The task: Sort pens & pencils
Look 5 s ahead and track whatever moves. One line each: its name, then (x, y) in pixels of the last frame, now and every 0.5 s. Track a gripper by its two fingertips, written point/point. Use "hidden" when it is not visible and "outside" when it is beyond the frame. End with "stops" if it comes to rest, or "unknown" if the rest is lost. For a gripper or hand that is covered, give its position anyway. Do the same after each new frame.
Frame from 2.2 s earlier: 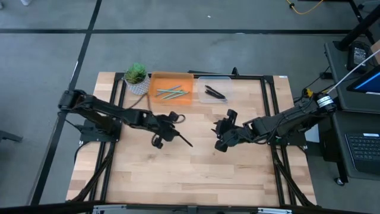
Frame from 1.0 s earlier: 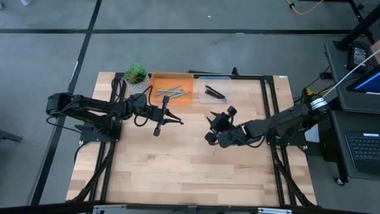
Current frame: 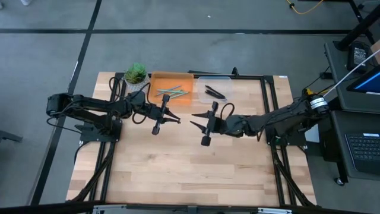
grey-blue pen: (179, 121) (180, 119) (187, 120) (189, 120) (190, 120) (190, 120) (190, 120) (189, 119) (192, 116) (199, 110) (208, 101)
robot's left gripper: (180, 120)/(180, 121) (180, 119)/(180, 119) (187, 120)/(187, 120) (189, 119)/(189, 119) (190, 120)/(189, 120) (189, 120)/(189, 120) (189, 120)/(189, 121) (190, 119)/(188, 123) (190, 114)/(188, 119) stops
robot's right gripper: (190, 121)/(192, 115) (192, 117)/(194, 111) (191, 121)/(192, 115) (190, 125)/(191, 118) (183, 121)/(183, 115) (184, 121)/(184, 116) (185, 119)/(186, 118) (186, 119)/(186, 117) (187, 118)/(188, 116) (197, 111)/(198, 110) (207, 102)/(208, 100)

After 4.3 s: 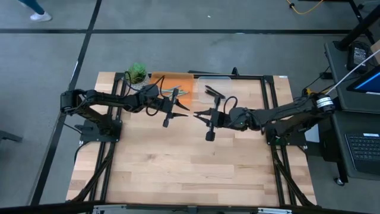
grey-blue pen: (195, 114) (205, 105) (214, 96) (220, 87) (221, 83) (222, 83) (221, 85) (216, 89) (213, 94) (212, 98) (212, 100)
robot's right gripper: (193, 115)/(194, 113) (202, 109)/(203, 107) (213, 98)/(214, 96) (217, 88)/(218, 87) (218, 81)/(219, 81) (220, 86)/(221, 85) (223, 90)/(223, 89) (215, 89)/(216, 88) (217, 94)/(217, 93) stops

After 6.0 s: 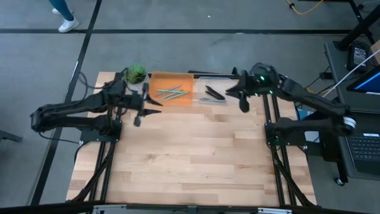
robot's left gripper: (164, 106)/(163, 111) (152, 124)/(150, 129) (147, 134)/(144, 138) (147, 136)/(145, 141) stops
robot's right gripper: (225, 94)/(225, 91) (234, 109)/(234, 107) (234, 117)/(233, 115) (234, 118)/(233, 115) (242, 119)/(241, 116) (239, 120)/(239, 118) (237, 120)/(237, 117) stops

